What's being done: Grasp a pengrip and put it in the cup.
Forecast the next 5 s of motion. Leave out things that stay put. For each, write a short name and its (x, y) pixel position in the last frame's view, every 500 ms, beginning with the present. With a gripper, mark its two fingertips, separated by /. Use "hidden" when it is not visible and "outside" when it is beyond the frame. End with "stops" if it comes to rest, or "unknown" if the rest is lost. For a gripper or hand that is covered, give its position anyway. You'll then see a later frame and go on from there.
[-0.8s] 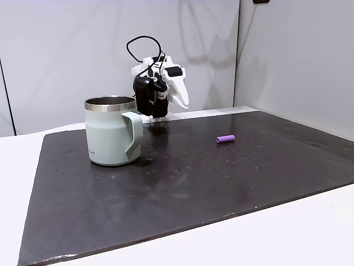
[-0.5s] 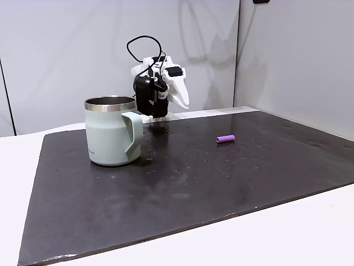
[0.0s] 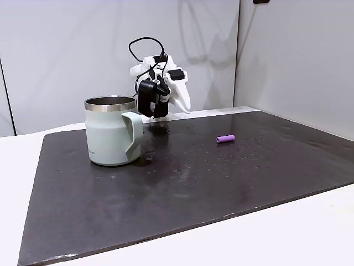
purple pen grip: (226, 139) (226, 139) (226, 139) (226, 139) (226, 139) (225, 138) (230, 115) (214, 89) (181, 67) (142, 53) (105, 62)
white robot gripper: (189, 109)/(188, 113) (202, 94)/(197, 99) (217, 105)/(211, 105) (224, 124)/(217, 119) (229, 140)/(221, 133) (227, 141)/(223, 136) (230, 117)/(228, 114) (214, 90)/(212, 88) (180, 68)/(180, 67) (141, 53)/(142, 52) (103, 63)/(105, 63)

